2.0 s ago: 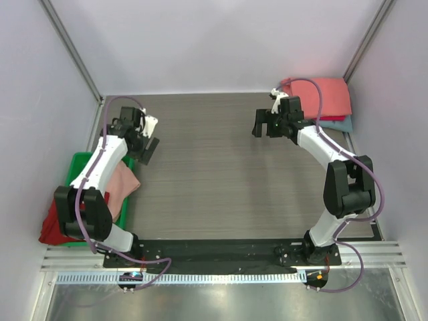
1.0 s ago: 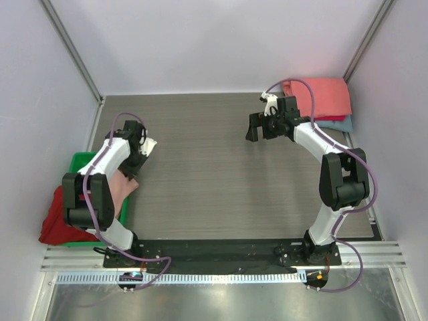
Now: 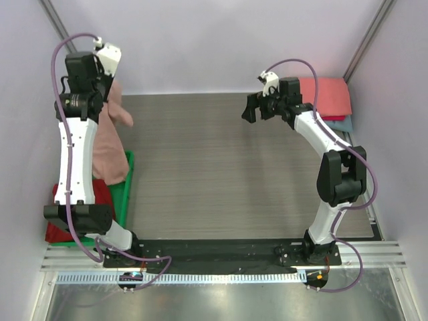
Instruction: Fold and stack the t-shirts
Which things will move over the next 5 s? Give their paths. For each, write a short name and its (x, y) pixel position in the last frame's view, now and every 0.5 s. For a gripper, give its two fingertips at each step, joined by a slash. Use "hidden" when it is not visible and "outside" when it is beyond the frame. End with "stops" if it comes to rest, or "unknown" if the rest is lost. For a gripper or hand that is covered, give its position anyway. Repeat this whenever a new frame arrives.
pink t-shirt with pixel print: (107, 137) (167, 99) (211, 135) (214, 146) (213, 146) (213, 146) (213, 146) (213, 146) (213, 145) (214, 134) (217, 137)
robot's left gripper: (99, 87)/(99, 87) (157, 57)/(157, 57) (200, 99)/(200, 99) (218, 104)/(221, 105) (165, 120)/(175, 123) (169, 143)/(178, 147) (169, 143)/(178, 146) (168, 142)/(177, 146) (169, 142)/(178, 146) (169, 139)/(176, 141) (198, 157)/(204, 162)
robot's right gripper: (242, 117)/(259, 110) (256, 100)/(275, 96) (283, 102)/(307, 83) (268, 138)/(281, 120) (238, 151)/(241, 134) (225, 154)/(227, 139) (225, 152)/(227, 139) (229, 153)/(230, 146) (230, 148)/(230, 147) (223, 63)/(223, 63) (225, 63)/(225, 63)

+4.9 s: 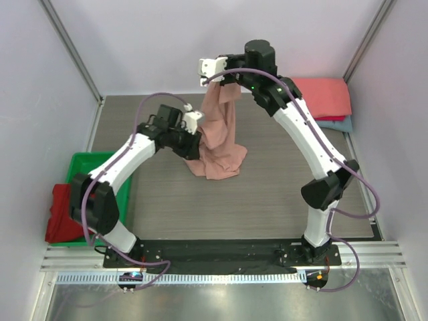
pink t-shirt with pixel print: (216, 136) (220, 139) (222, 137) (223, 127) (221, 110) (215, 111) (209, 124) (229, 143) (238, 150) (241, 142) (227, 118)
robot's left gripper: (193, 153)/(199, 157) (210, 165)/(217, 169) (216, 170)/(216, 170) (178, 113)/(178, 113) (176, 64)/(176, 64) (160, 37)/(160, 37) (188, 21)/(188, 21) (198, 73)/(198, 73) (183, 103)/(183, 103) (189, 103)/(189, 103) (148, 70)/(148, 70)
robot's right gripper: (224, 57)/(224, 57) (230, 72)/(230, 72) (235, 76)/(235, 76) (271, 64)/(271, 64) (275, 65)/(275, 65) (296, 57)/(296, 57) (259, 123)/(259, 123) (277, 139)/(277, 139) (293, 145)/(293, 145) (298, 117)/(298, 117) (305, 88)/(305, 88)

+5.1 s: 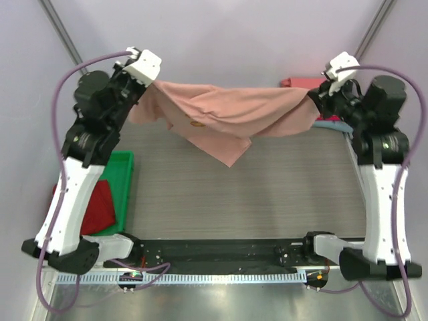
pink t-shirt with pixel print: (223, 113) (218, 165) (216, 174) (216, 175) (216, 175) (216, 175) (216, 175) (216, 175) (217, 174) (220, 170) (221, 169)
robot's left gripper: (137, 69)/(137, 69) (153, 88)/(153, 88) (175, 106)/(180, 111) (156, 112)/(167, 120) (156, 126)/(166, 133) (155, 130)/(165, 137) (155, 131)/(165, 139) (154, 131)/(164, 138) (154, 125)/(164, 132) (167, 123)/(175, 128) (169, 125)/(176, 128)
robot's right gripper: (310, 91)/(310, 91) (303, 103)/(303, 103) (287, 116)/(295, 113) (271, 151)/(275, 144) (257, 190)/(256, 181) (253, 201)/(249, 192) (252, 202)/(249, 195) (251, 200)/(249, 197) (250, 159)/(250, 159) (266, 128)/(266, 128) (270, 124)/(270, 124)

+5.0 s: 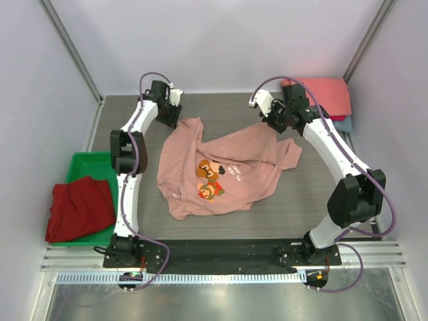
pink t-shirt with pixel print: (221, 169) (221, 169) (221, 167) (222, 165) (223, 165) (223, 165) (223, 165) (223, 164) (221, 141) (217, 111) (215, 144)
robot's left gripper: (170, 125)/(176, 127) (179, 125)/(182, 126) (177, 115)/(177, 115) (158, 76)/(160, 77) (159, 121)/(164, 121) (161, 123)/(166, 122) (165, 123)/(171, 122) (173, 122)/(173, 122) (148, 100)/(148, 100) (99, 51)/(99, 51) (78, 79)/(78, 79)
robot's right gripper: (270, 124)/(270, 124) (271, 125)/(271, 125) (273, 121)/(273, 121) (278, 111)/(278, 111) (278, 108)/(278, 108) (276, 107)/(276, 107) (276, 108)/(276, 108) (275, 111)/(275, 111) (286, 91)/(286, 91) (318, 56)/(318, 56) (366, 93)/(366, 93)

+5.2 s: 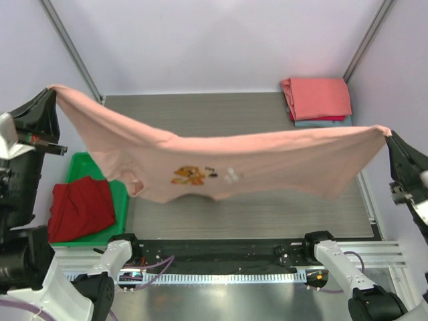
pink t-shirt with pixel print: (214, 159) (216, 184) (218, 196) (223, 187) (227, 172) stops
robot's left gripper: (54, 84)/(54, 84) (76, 48)/(76, 48) (161, 117)/(161, 117) (167, 102)/(167, 102) (170, 90)/(171, 90) (175, 86)/(176, 87) (159, 104)/(165, 104) (169, 108)/(173, 108) (167, 101)/(172, 101) (168, 105)/(172, 104) (171, 107)/(173, 107)
robot's right gripper: (386, 124)/(386, 124) (359, 113)/(359, 113) (298, 136)/(298, 136) (287, 115)/(287, 115) (290, 100)/(290, 100) (290, 101)/(290, 101) (287, 108)/(287, 108) (285, 110)/(285, 110) (284, 112)/(284, 112) (282, 112)/(282, 112) (280, 109)/(280, 109)

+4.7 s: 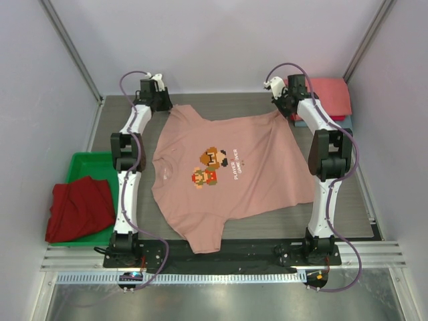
pink t-shirt with pixel print: (227, 171) (227, 171) (228, 170) (229, 168) (229, 162) (229, 167) stops
robot's left gripper: (169, 106)/(173, 106) (173, 107)/(173, 107) (177, 93)/(177, 93) (187, 87)/(187, 87) (171, 72)/(171, 72) (173, 95)/(173, 95) (166, 92)/(166, 92) (164, 101)/(164, 101) (158, 96)/(158, 96) (151, 92)/(151, 92) (151, 95)/(151, 95)
robot's right gripper: (281, 112)/(281, 112) (279, 108)/(279, 108) (285, 105)/(285, 105) (288, 104)/(288, 104) (297, 106)/(297, 106) (298, 113)/(298, 113) (301, 114)/(301, 114) (298, 119)/(298, 119) (300, 115)/(300, 115) (294, 110)/(294, 110) (294, 112)/(294, 112)

